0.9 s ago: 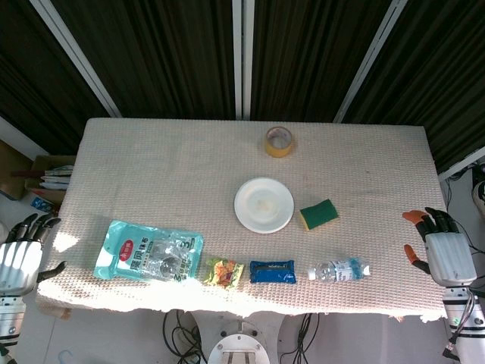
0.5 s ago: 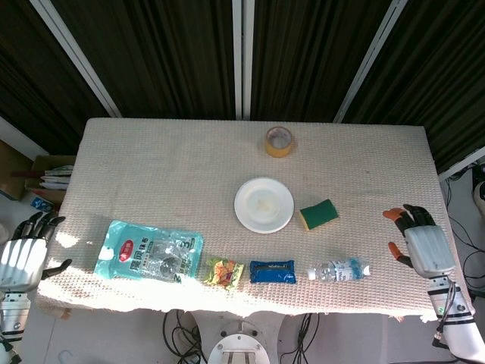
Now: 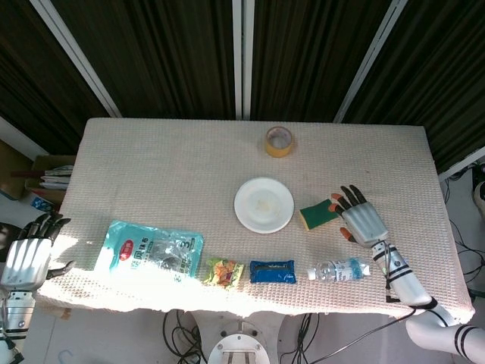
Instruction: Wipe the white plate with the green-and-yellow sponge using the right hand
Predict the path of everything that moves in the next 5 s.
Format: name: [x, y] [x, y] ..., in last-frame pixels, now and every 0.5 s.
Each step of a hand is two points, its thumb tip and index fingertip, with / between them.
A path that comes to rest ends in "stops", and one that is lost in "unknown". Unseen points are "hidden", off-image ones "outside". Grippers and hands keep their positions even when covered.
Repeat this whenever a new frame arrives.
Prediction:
green-and-yellow sponge: [318, 215] [318, 215] [316, 215] [321, 212] [286, 208] [265, 206] [271, 197] [269, 208] [271, 208] [268, 202] [273, 208]
right robot hand: [341, 228]/[330, 208] [333, 224]/[320, 196] [327, 222]/[314, 199] [332, 215]/[322, 197] [293, 213]/[283, 194] [271, 212]/[260, 193] [277, 202]/[268, 185] [275, 213]/[265, 196] [277, 213]/[267, 196] [274, 207]/[264, 190] [279, 212]/[269, 196]

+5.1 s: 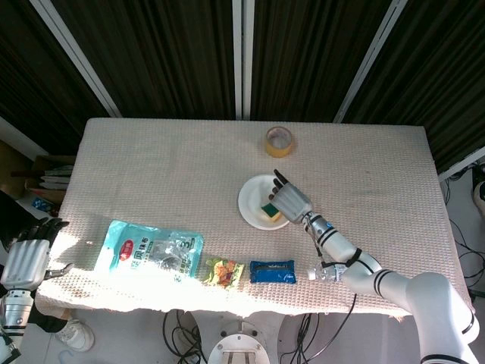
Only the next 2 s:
green-and-yellow sponge: [274, 210] [267, 200] [273, 202] [265, 191] [297, 193]
right robot hand: [280, 214]/[270, 198] [273, 205]/[262, 188] [279, 206]/[268, 190] [271, 196]/[261, 178] [305, 199]/[296, 181]

